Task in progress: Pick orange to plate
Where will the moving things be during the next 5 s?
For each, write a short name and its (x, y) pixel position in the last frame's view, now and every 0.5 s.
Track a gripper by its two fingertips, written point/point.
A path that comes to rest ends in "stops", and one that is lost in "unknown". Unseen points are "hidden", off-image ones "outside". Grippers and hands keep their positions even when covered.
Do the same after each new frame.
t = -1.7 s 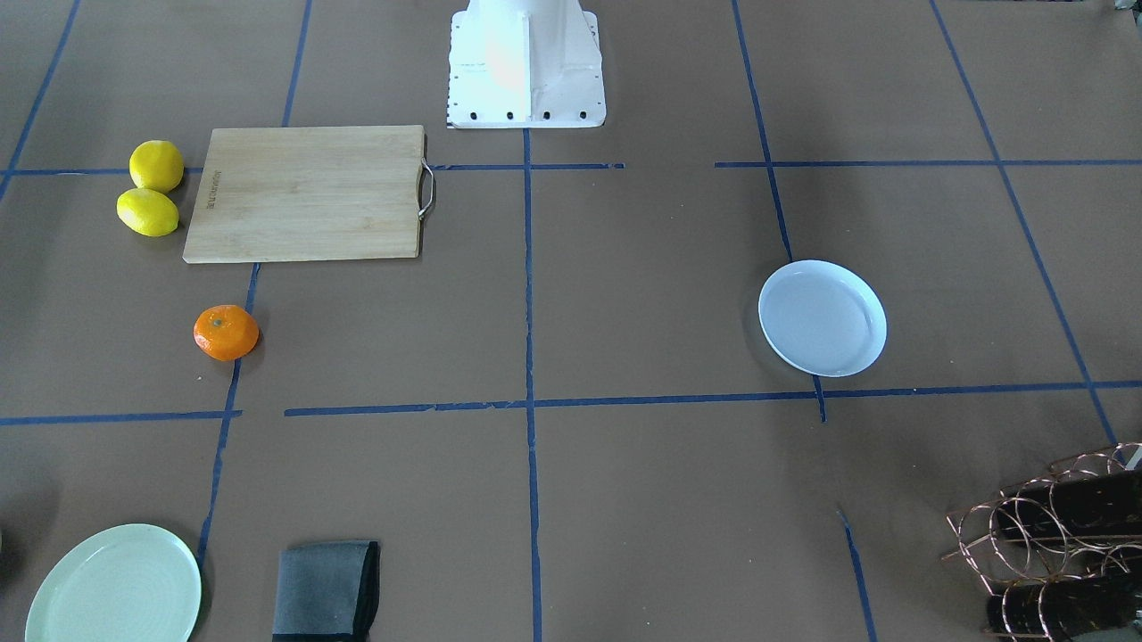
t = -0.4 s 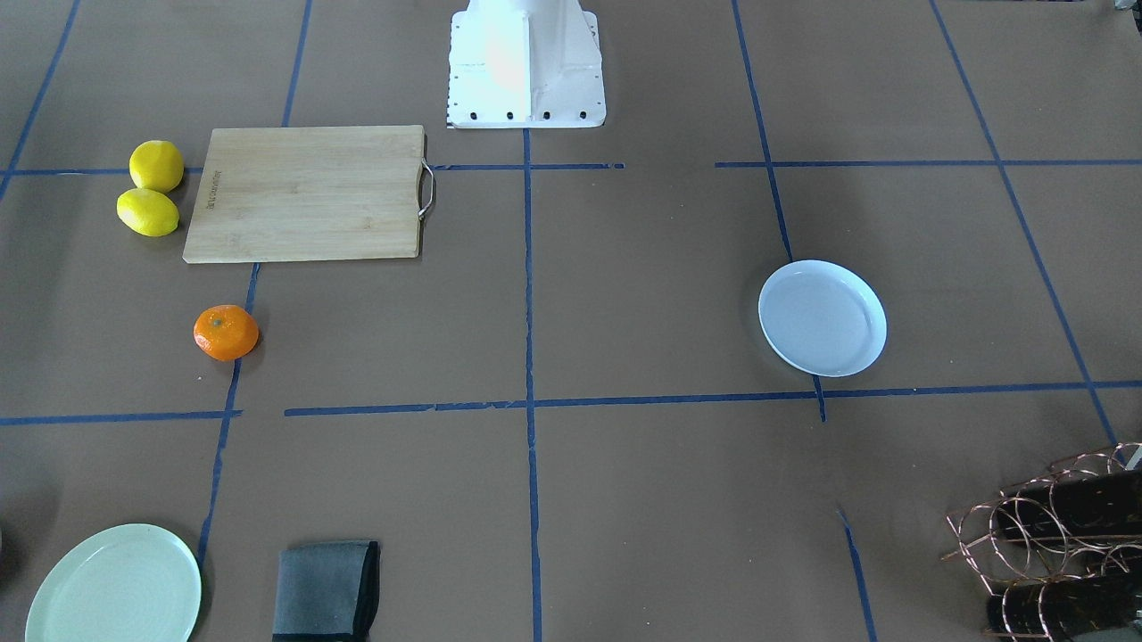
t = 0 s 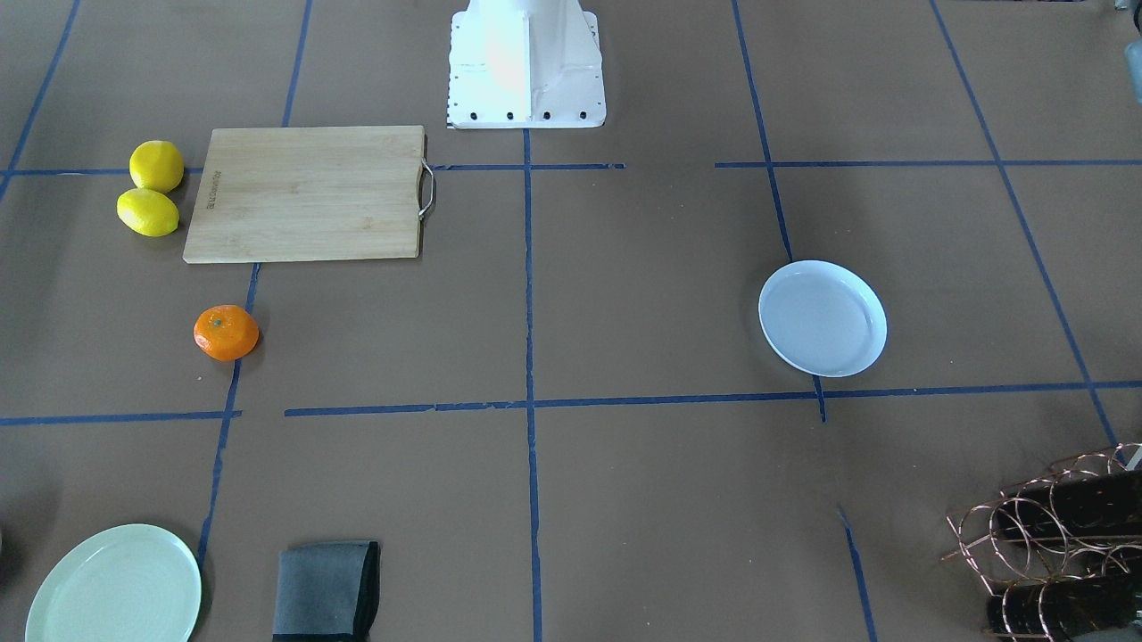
pale blue plate: (823, 317) (823, 317) (822, 318) (820, 318) (818, 319) (756, 324) (665, 332) (571, 330) (543, 325) (535, 324) (527, 323)
robot's left gripper: outside (1017, 325)/(948, 305) (925, 332)/(887, 329) (897, 329)/(864, 328) (876, 327)/(872, 327) (847, 323)/(845, 323) (770, 342)/(768, 342) (631, 330)/(630, 330) (590, 323)/(587, 323) (615, 321)/(580, 318) (777, 322)/(707, 306)

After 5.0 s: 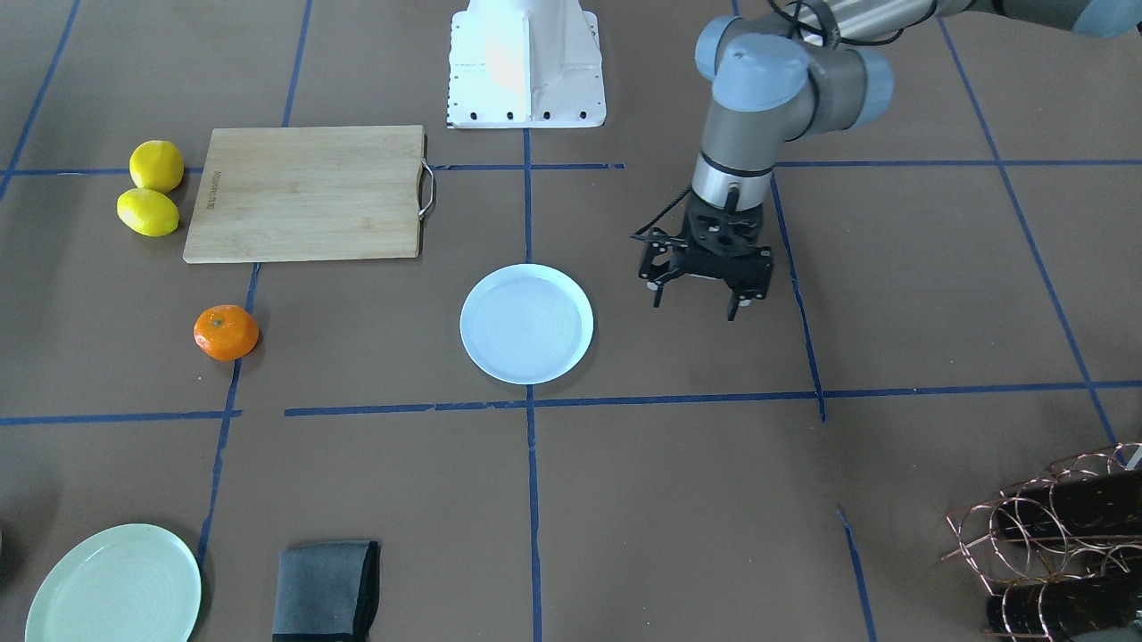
orange: (227, 332) (227, 332) (227, 332) (227, 332) (227, 332) (227, 332) (227, 332) (229, 332) (237, 333) (333, 332) (435, 330)
robot's left gripper: (800, 325)/(728, 307) (1085, 330)/(998, 307) outside/(1139, 266) outside/(1139, 217) outside stops
robot's right gripper: outside outside outside outside (106, 330)/(27, 352) (211, 343)/(136, 359) (248, 337)/(177, 351) (252, 340)/(183, 352) (259, 343)/(205, 353) (367, 340)/(315, 348) (514, 345)/(463, 346)

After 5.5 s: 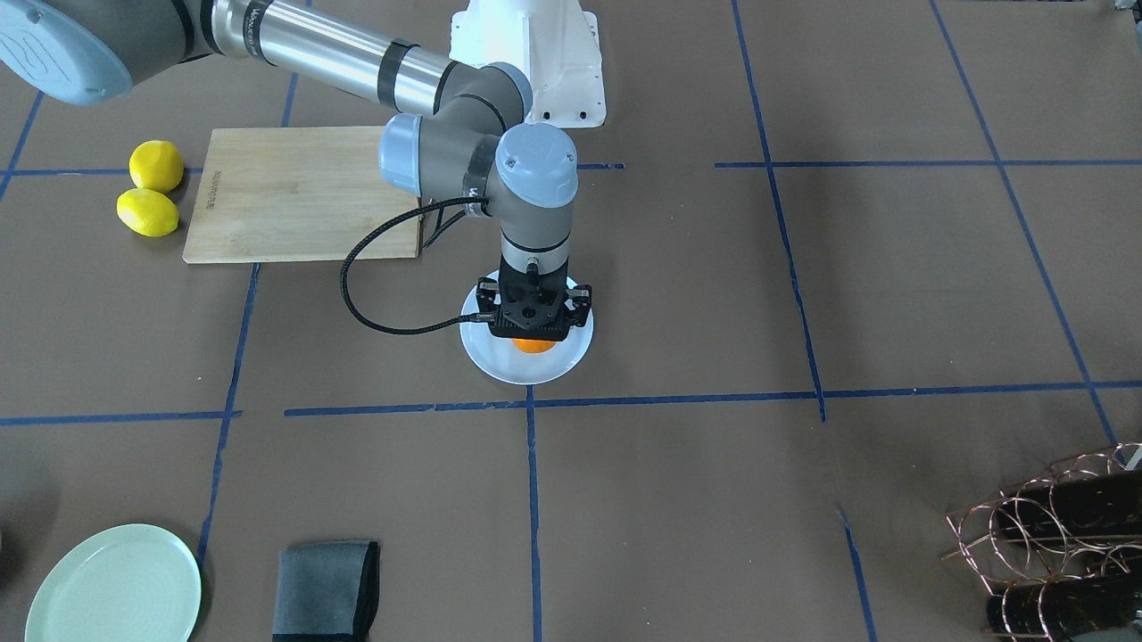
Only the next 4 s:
robot's right gripper: (557, 338)/(508, 336) (562, 338)/(500, 334) (505, 359)/(434, 359) (248, 362)/(157, 379) outside outside outside outside outside

